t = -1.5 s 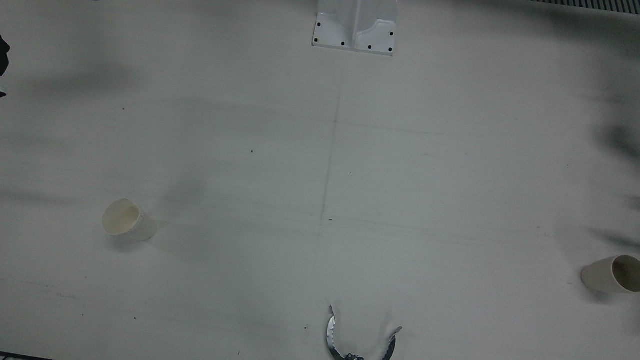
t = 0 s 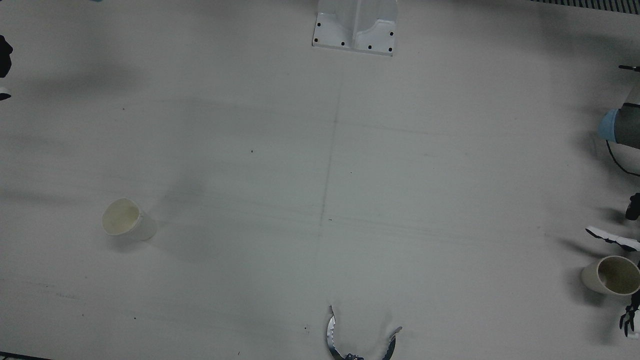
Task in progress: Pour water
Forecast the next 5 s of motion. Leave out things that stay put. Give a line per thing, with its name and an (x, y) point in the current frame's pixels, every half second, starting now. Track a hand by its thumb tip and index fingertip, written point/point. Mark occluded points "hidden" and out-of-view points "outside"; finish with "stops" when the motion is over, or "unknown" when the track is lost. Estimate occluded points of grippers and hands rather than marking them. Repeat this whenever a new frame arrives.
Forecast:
left robot hand: (11, 96)/(0, 155) (15, 95)/(0, 158) (18, 95)/(0, 160) (19, 96)/(0, 162) (20, 96)/(0, 162) (20, 96)/(0, 162) (21, 95)/(0, 162) (23, 93)/(0, 162) (51, 116)/(8, 191) (90, 147)/(20, 231) (120, 172)/(35, 259)
right robot hand: (586, 228)/(621, 328) (588, 230)/(625, 329) (589, 233)/(626, 328) (587, 236)/(623, 326) (587, 247)/(612, 312) (589, 261)/(599, 293) outside outside outside outside outside

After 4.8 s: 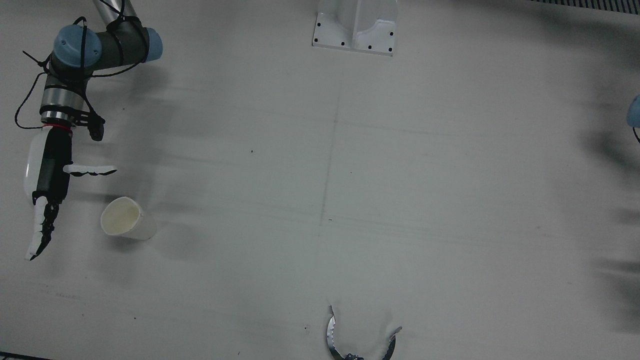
white paper cup: (129, 220) (129, 220) (129, 220) (129, 220) (129, 219) (128, 214) (128, 208) (122, 203) (98, 199) (91, 191) (120, 175)
beige cylindrical cup: hidden hidden hidden hidden hidden hidden hidden hidden (623, 261) (527, 238) (465, 216)
left robot hand: (117, 169)/(28, 259) (128, 178)/(51, 259) (140, 188)/(74, 260) (151, 197)/(98, 260) (158, 204)/(127, 253) (160, 201)/(132, 240) (162, 198)/(138, 227) (159, 195)/(137, 216) (139, 191)/(114, 214) (136, 183)/(109, 207) (165, 169)/(139, 193)
right robot hand: outside outside outside outside outside outside outside outside (605, 244)/(609, 277) (509, 219)/(505, 250) (450, 194)/(439, 226)

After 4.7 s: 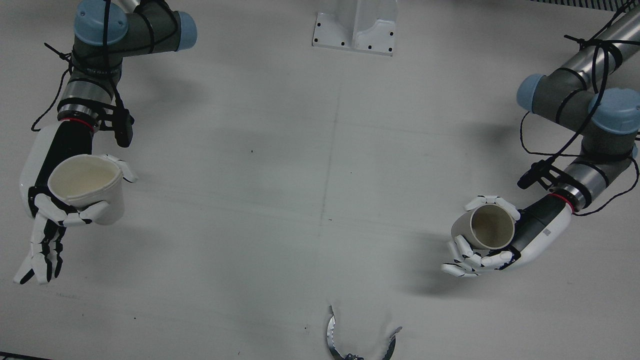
white paper cup: (88, 188) (147, 164) (207, 141) (260, 118) (254, 106) (248, 94) (239, 84) (219, 86) (200, 87) (169, 96) (110, 124)
beige cylindrical cup: (484, 228) (449, 207) (415, 185) (382, 165) (366, 150) (350, 134) (340, 124) (355, 137) (370, 149) (413, 170) (528, 212)
left robot hand: (134, 180)/(107, 204) (191, 159)/(165, 184) (248, 138)/(223, 164) (299, 118)/(275, 145) (291, 109)/(269, 134) (282, 100)/(262, 123) (272, 93)/(253, 114) (253, 96)/(231, 115) (234, 98)/(209, 115) (205, 107)/(177, 123) (150, 134)/(120, 147)
right robot hand: (466, 207)/(458, 238) (437, 184)/(423, 216) (408, 161)/(388, 193) (380, 139)/(355, 172) (365, 124)/(339, 156) (350, 110)/(324, 141) (341, 100)/(314, 130) (355, 111)/(328, 143) (370, 123)/(343, 155) (410, 144)/(388, 176) (521, 190)/(515, 221)

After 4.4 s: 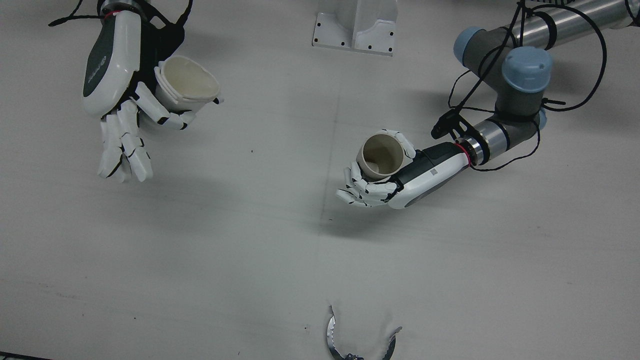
white paper cup: (185, 88) (126, 116) (68, 144) (57, 149) (56, 148) (58, 148) (60, 148) (62, 148) stops
beige cylindrical cup: (381, 158) (497, 201) (613, 243) (636, 252) stops
left robot hand: (220, 100)/(193, 116) (165, 127)/(135, 141) (110, 153)/(78, 165) (101, 156)/(67, 169) (102, 154)/(66, 168) (103, 154)/(68, 168) (105, 155)/(69, 169) (106, 155)/(71, 169) stops
right robot hand: (380, 131)/(354, 164) (491, 178)/(480, 209) (602, 224)/(607, 254) (627, 235)/(634, 267) (633, 238)/(638, 272) (632, 239)/(638, 273) (630, 240)/(638, 274) (628, 241)/(637, 274) (629, 243)/(638, 277) (630, 243)/(639, 280) (633, 241)/(639, 284)

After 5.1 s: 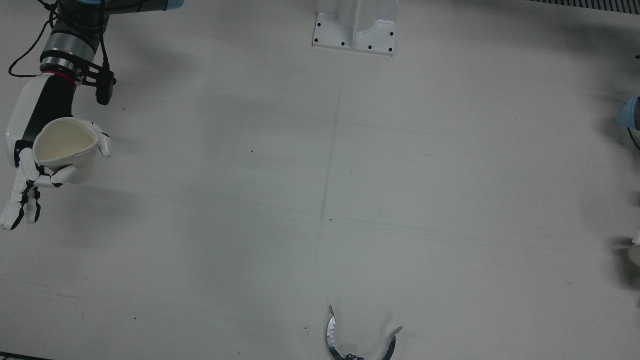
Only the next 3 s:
white paper cup: (66, 149) (66, 149) (66, 149) (67, 150) (74, 166) (81, 175) (87, 171)
beige cylindrical cup: (638, 255) (637, 260) (635, 264) (632, 277) stops
left robot hand: (109, 156)/(76, 168) (109, 156)/(76, 168) (109, 156)/(76, 168) (110, 157)/(77, 169) (113, 167)/(82, 184) (118, 171)/(87, 191) (122, 164)/(93, 185)

